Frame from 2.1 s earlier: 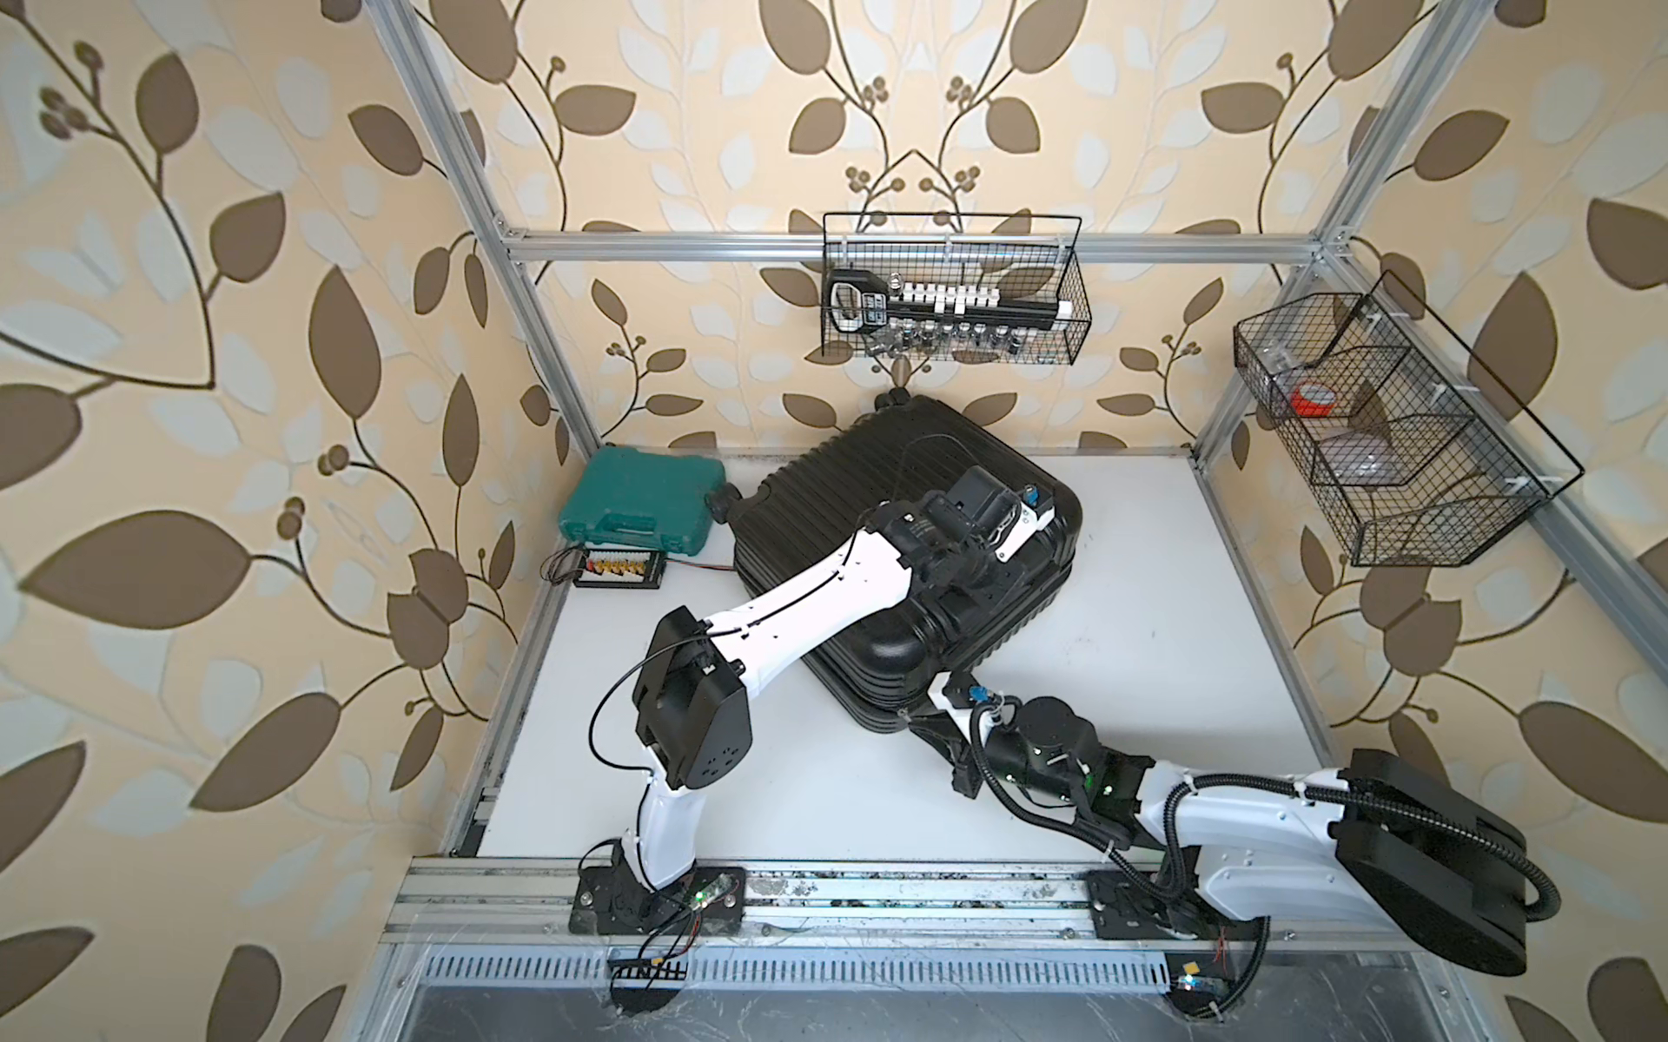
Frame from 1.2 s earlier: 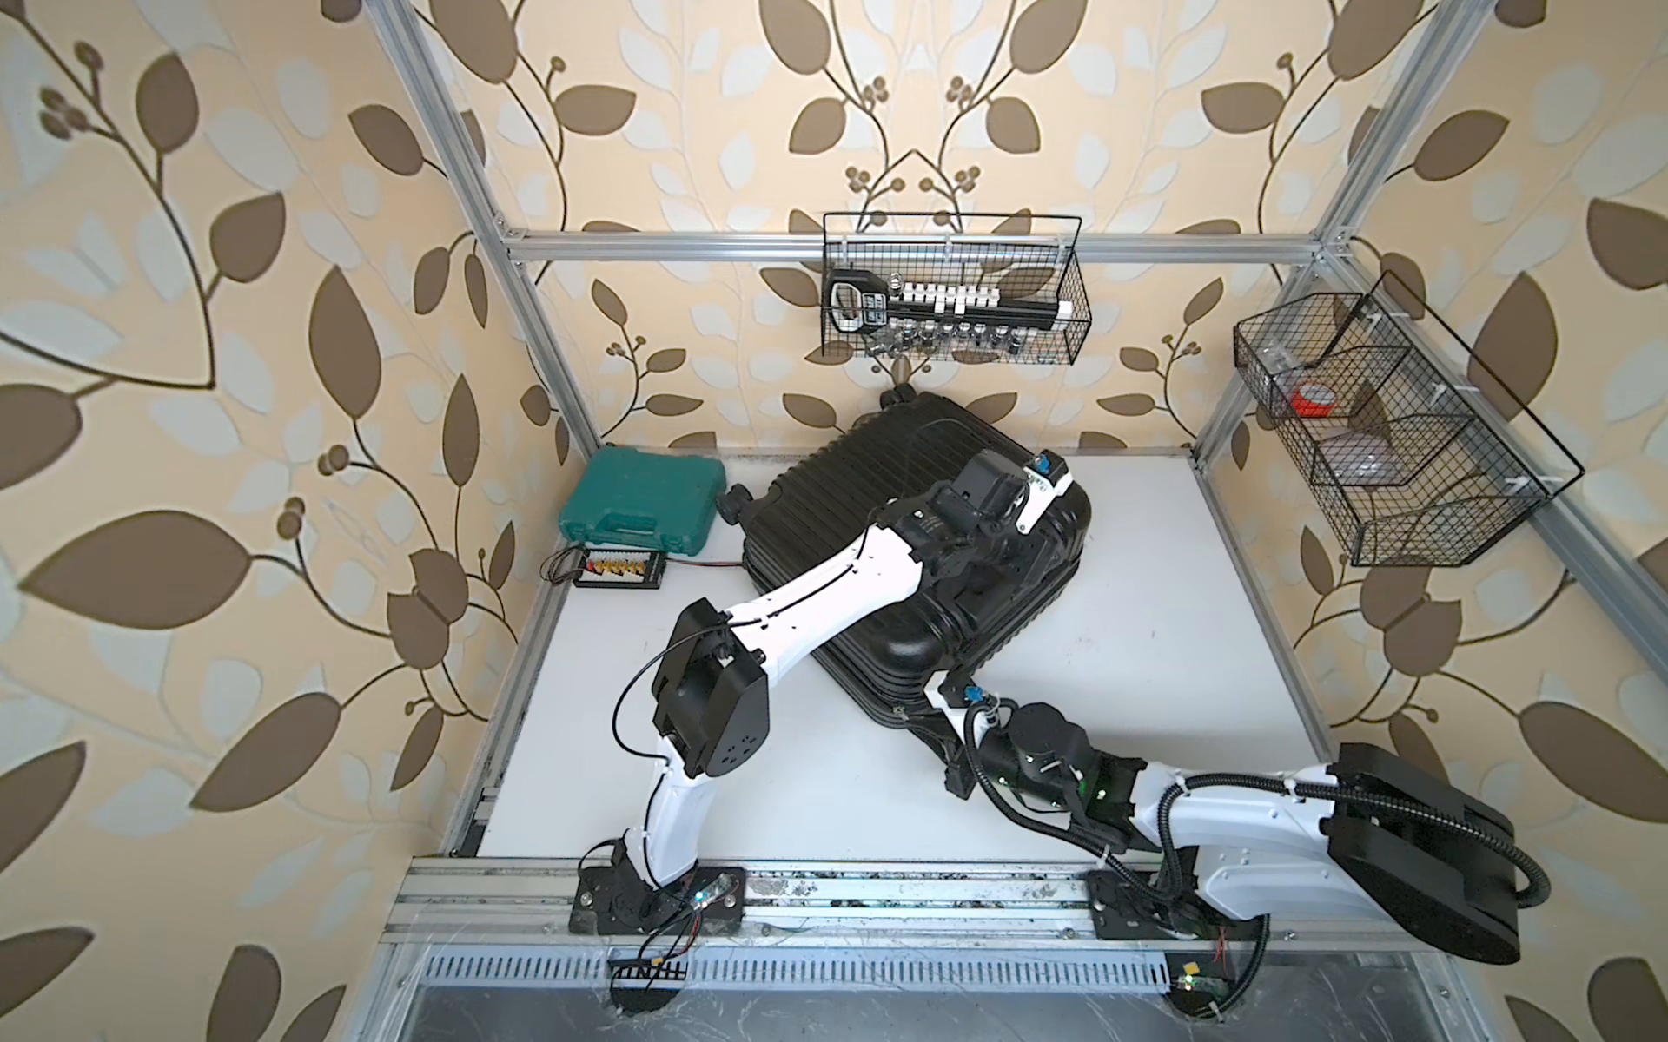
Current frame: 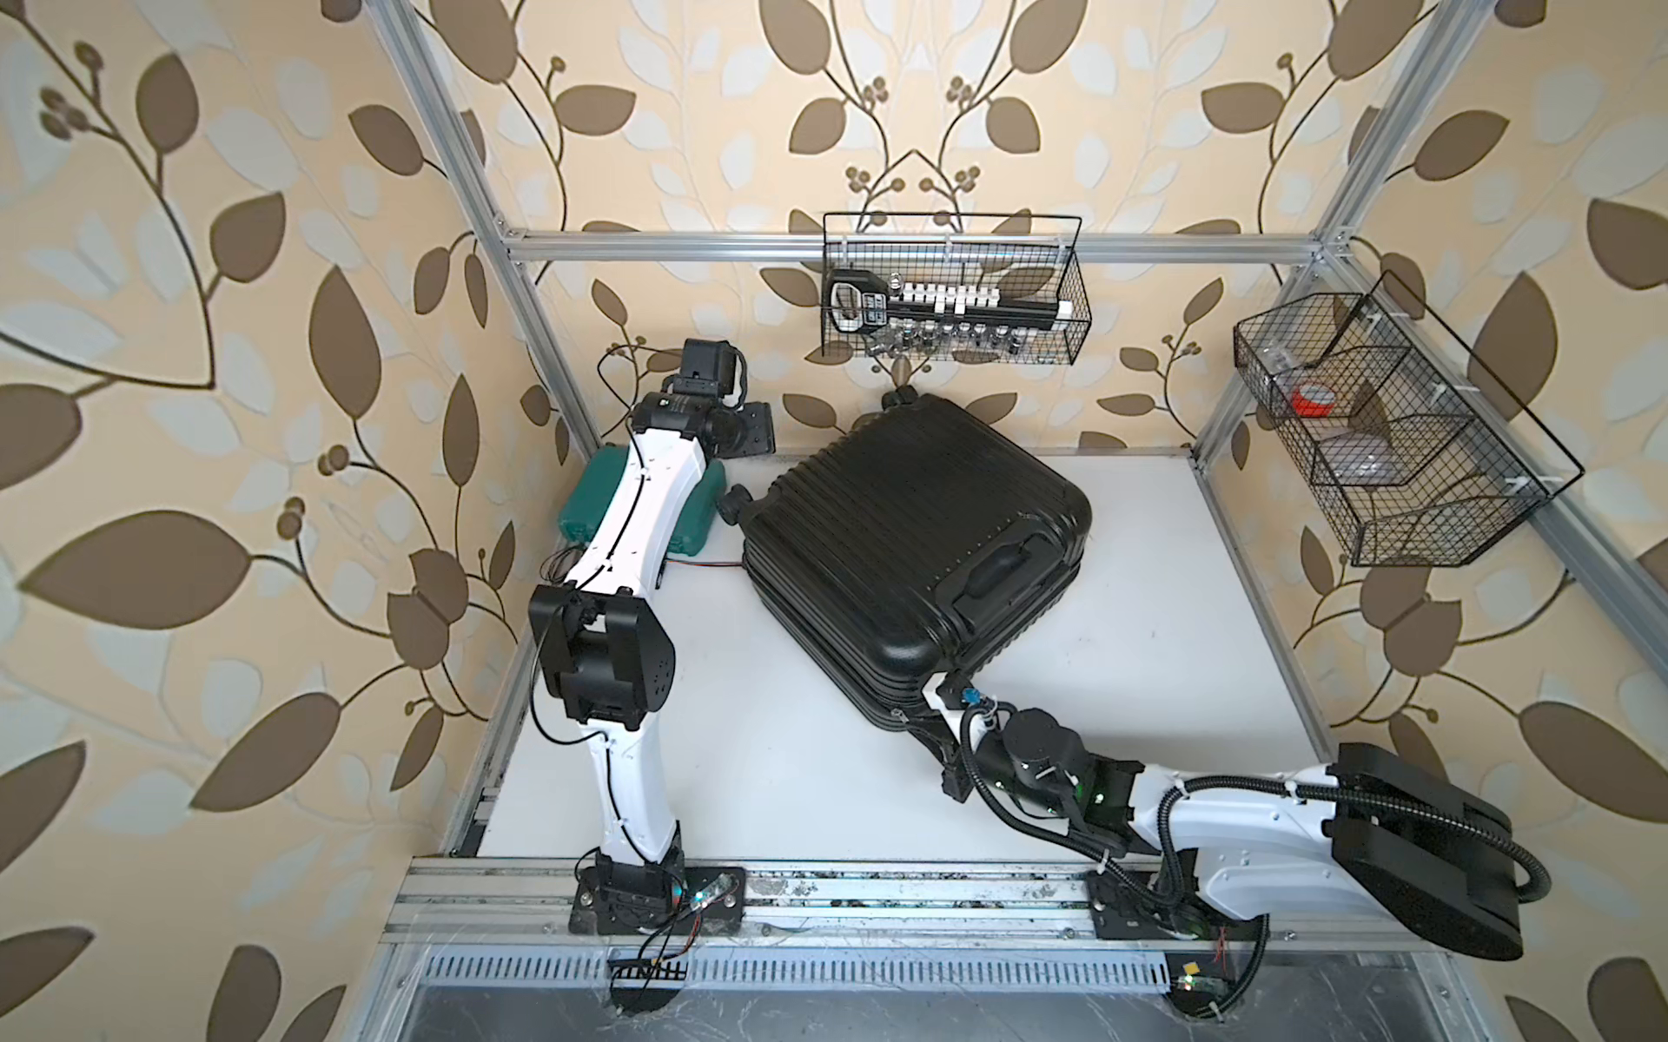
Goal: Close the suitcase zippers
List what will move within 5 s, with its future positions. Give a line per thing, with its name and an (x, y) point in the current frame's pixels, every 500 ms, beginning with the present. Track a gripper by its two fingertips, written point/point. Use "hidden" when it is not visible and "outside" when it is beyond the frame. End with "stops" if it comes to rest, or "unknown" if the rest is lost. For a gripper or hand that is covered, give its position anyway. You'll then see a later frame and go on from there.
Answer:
robot's left gripper: (730, 439)/(771, 433) (738, 484)/(769, 483) (723, 528)/(753, 528) (735, 576)/(766, 574) (739, 583)/(769, 581) (752, 589)/(779, 586) (753, 591)/(791, 588) stops
robot's right gripper: (909, 724)/(909, 723) (918, 720)/(919, 718) (966, 696)/(967, 695) (1010, 667)/(1011, 666) (1014, 662)/(1015, 661) (987, 683)/(988, 682) (988, 680)/(990, 679) (979, 680)/(990, 672) (982, 675)/(995, 667) (982, 675)/(993, 670) (997, 667)/(998, 666)

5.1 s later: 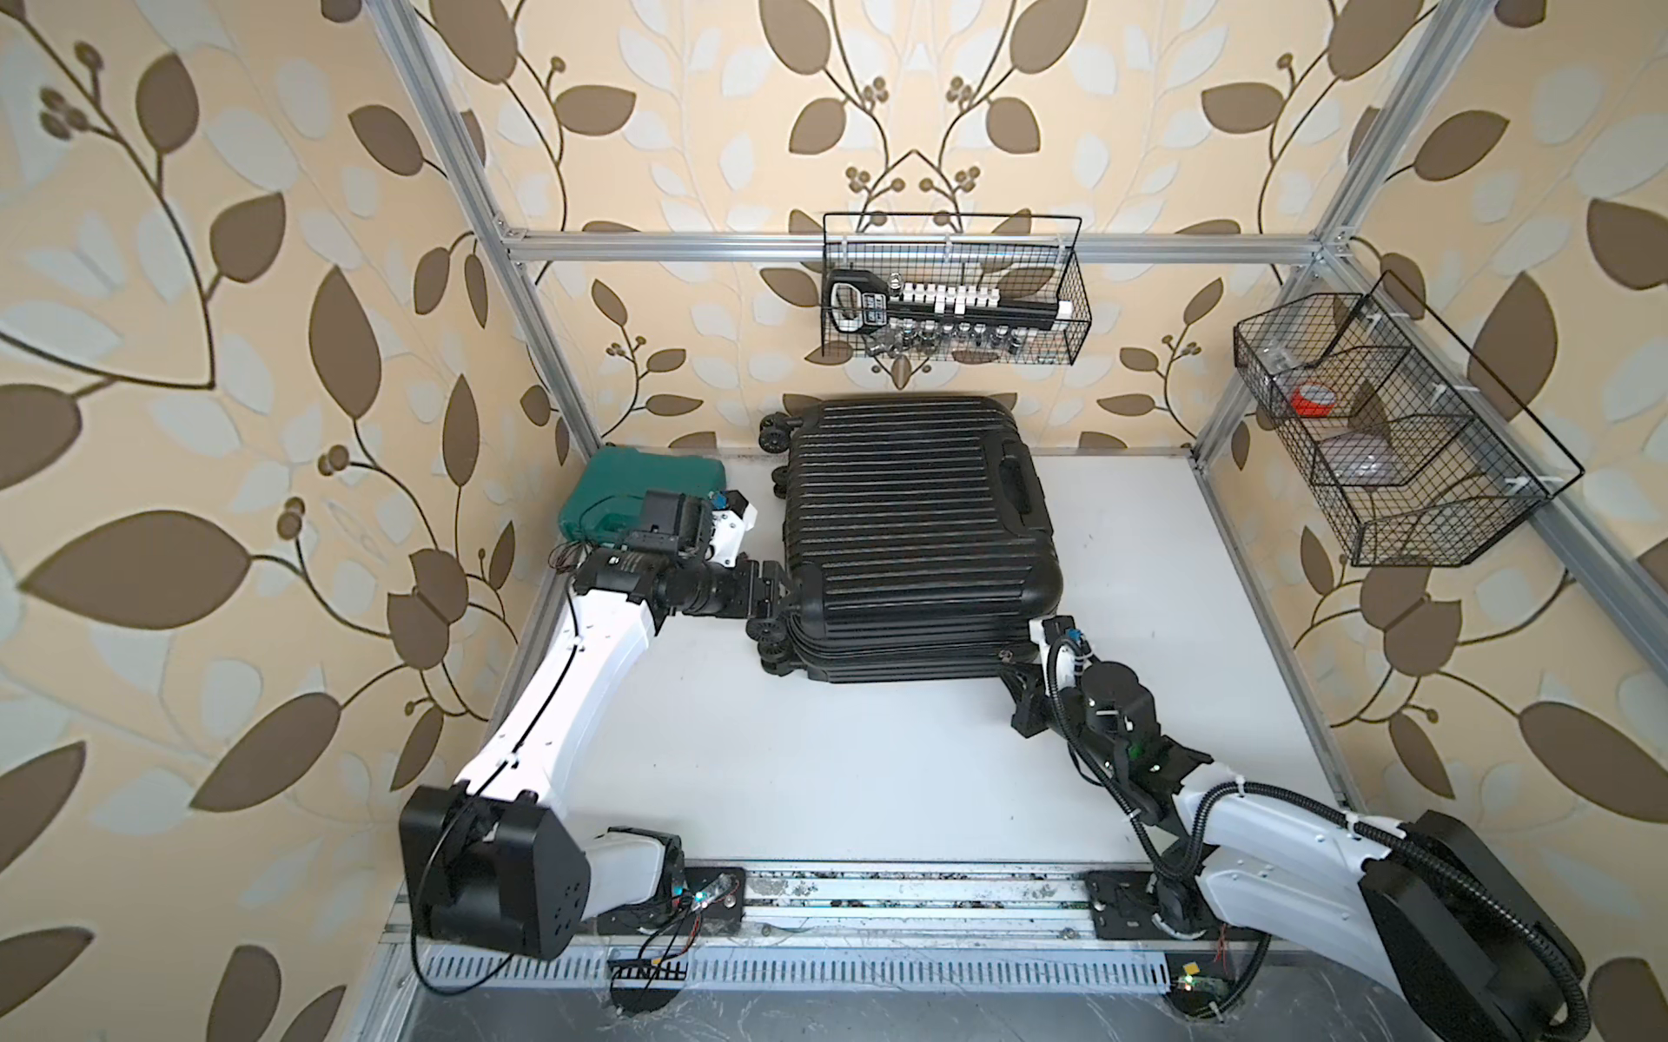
black hard-shell suitcase: (915, 537) (918, 537) (922, 537) (925, 537) (925, 537) (933, 539) (938, 539) (943, 539) stops
robot's left gripper: (746, 592)/(795, 594) (759, 590)/(801, 631) (786, 598)/(808, 648) (802, 611)/(815, 650) (809, 618)/(819, 648) (832, 629)/(842, 655) (848, 634)/(864, 654) (872, 645)/(891, 661) (891, 647)/(911, 659) (910, 653)/(930, 663) (930, 658)/(949, 670)
robot's right gripper: (1000, 666)/(1001, 665) (1025, 652)/(1027, 652) (1029, 650)/(1030, 650) (1028, 650)/(1030, 650) (1028, 650)/(1030, 650) (1029, 650)/(1031, 650) (1021, 654)/(1022, 654) (997, 670)/(998, 669) (970, 690)/(971, 689) (946, 701)/(947, 699) (945, 697)/(946, 695)

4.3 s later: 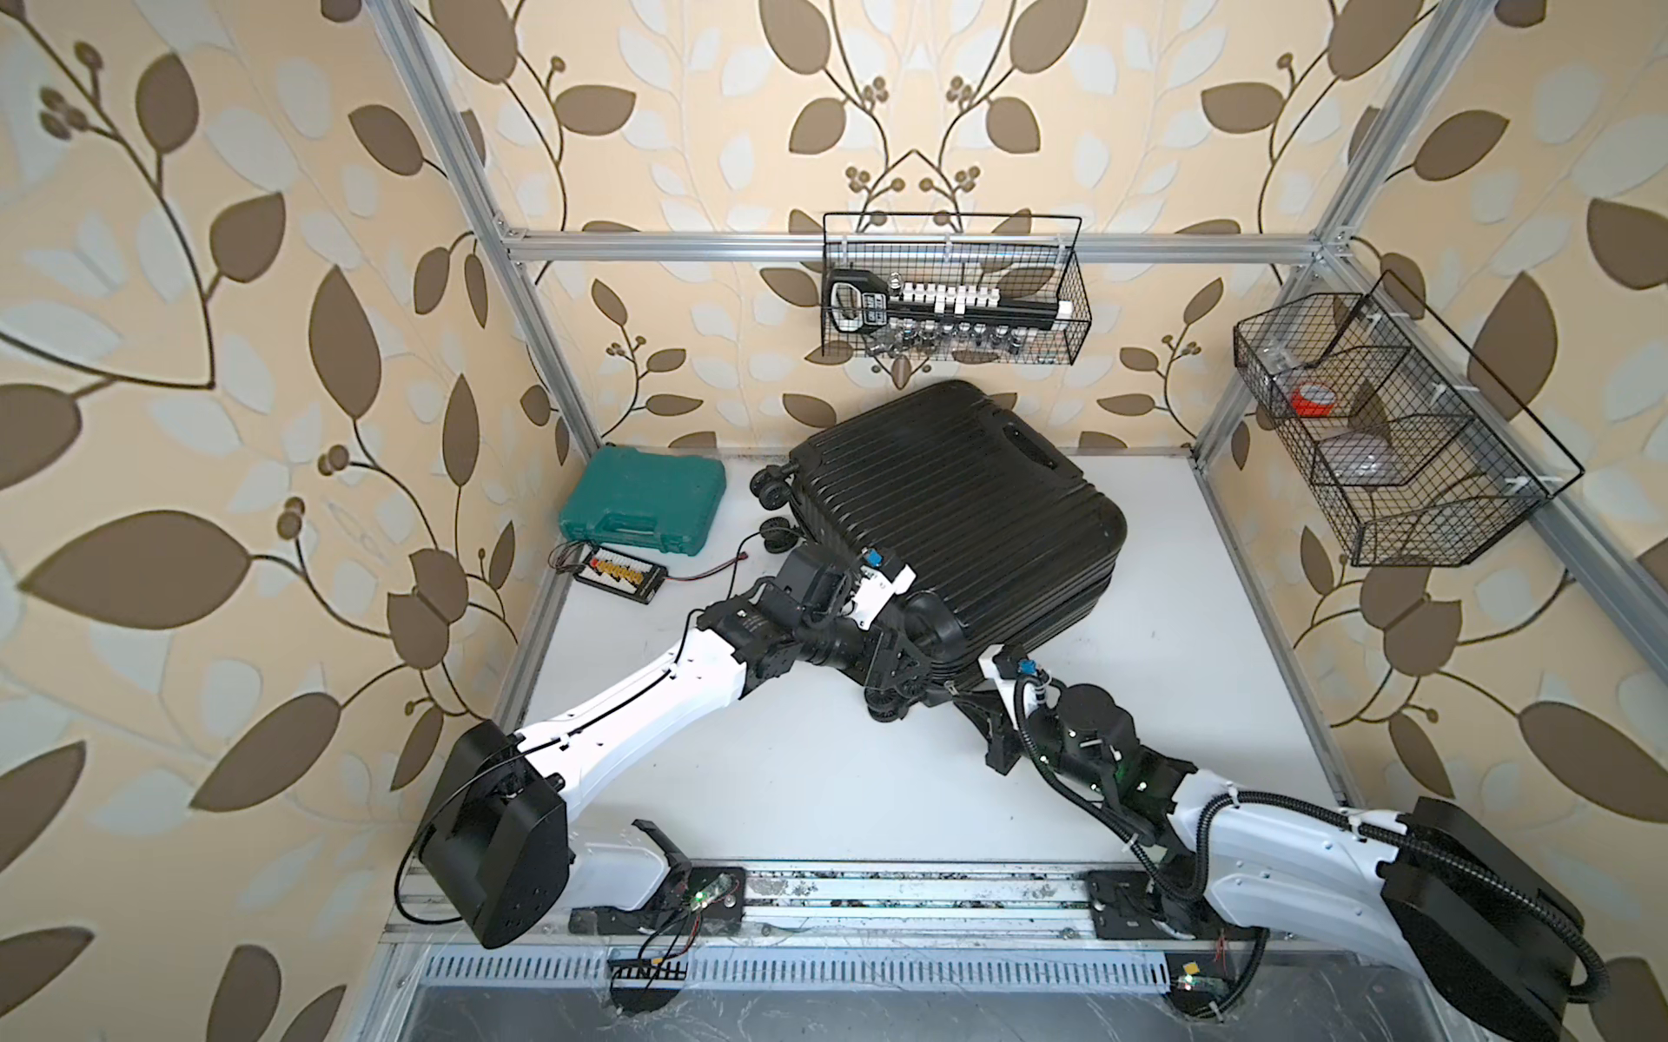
black hard-shell suitcase: (951, 539) (953, 537) (955, 536) (956, 534) (959, 532) (961, 529) (943, 529) (894, 534) (871, 539) stops
robot's left gripper: (904, 650)/(924, 661) (922, 656)/(942, 667) (931, 653)/(962, 675) (840, 570)/(887, 595) (736, 490)/(791, 509) (764, 489)/(798, 512) (775, 501)/(795, 515) (726, 582)/(754, 587) (719, 626)/(756, 626) (729, 589)/(781, 619) (871, 573)/(898, 632)
robot's right gripper: (954, 700)/(955, 698) (942, 699)/(943, 698) (953, 694)/(954, 693) (964, 692)/(965, 691) (976, 686)/(978, 685) (979, 686)/(980, 685) (981, 685)/(982, 684) (992, 674)/(993, 674) (999, 653)/(1001, 653) stops

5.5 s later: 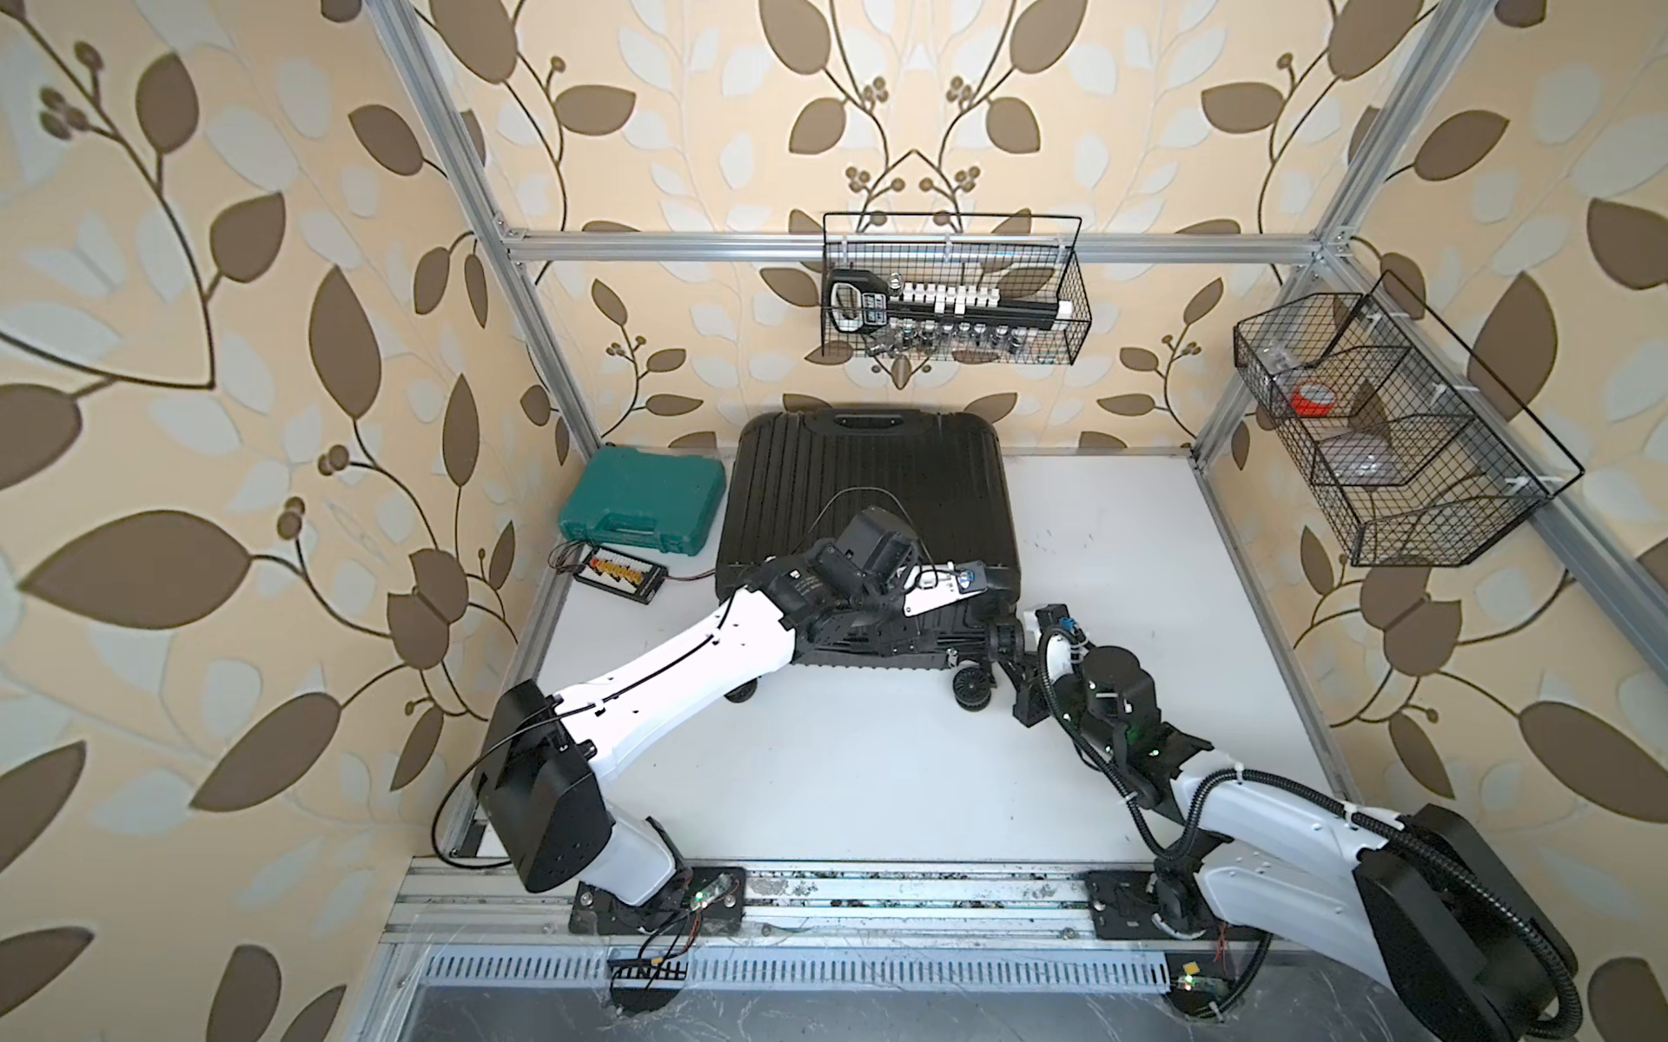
robot's left gripper: (920, 565)/(933, 629) (935, 549)/(947, 611) (944, 543)/(962, 604) (951, 539)/(974, 597) (955, 537)/(981, 594) (956, 536)/(984, 591) (972, 534)/(1000, 590) (977, 500)/(1020, 561) (760, 458)/(836, 459) (605, 552)/(672, 513) (603, 622)/(668, 587)
robot's right gripper: (998, 655)/(1000, 655) (1002, 657)/(1003, 656) (1006, 655)/(1008, 655) (1006, 654)/(1007, 653) (992, 658)/(993, 658) (986, 659)/(987, 658) (986, 661)/(995, 656) (991, 666)/(1012, 657) (1020, 652)/(1045, 649) (1066, 639)/(1097, 644) (1104, 604)/(1137, 615)

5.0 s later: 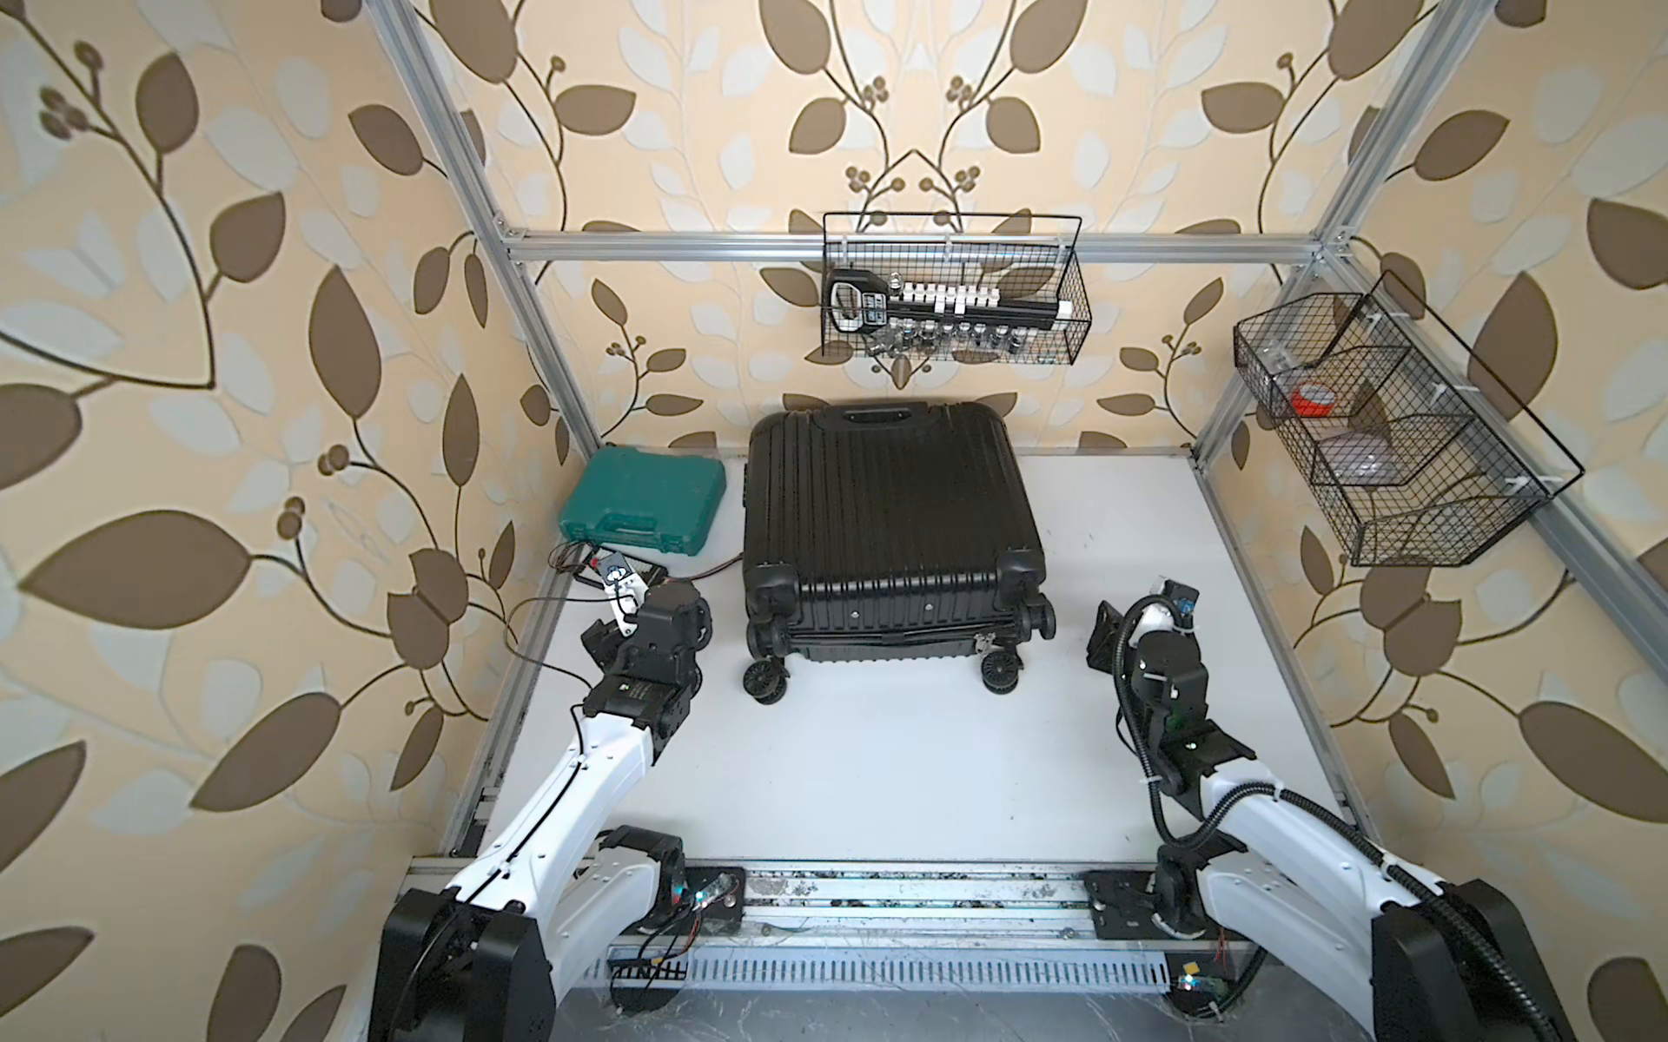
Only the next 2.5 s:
robot's left gripper: (603, 622)/(668, 587) (631, 621)/(697, 605) (672, 610)/(735, 608) stops

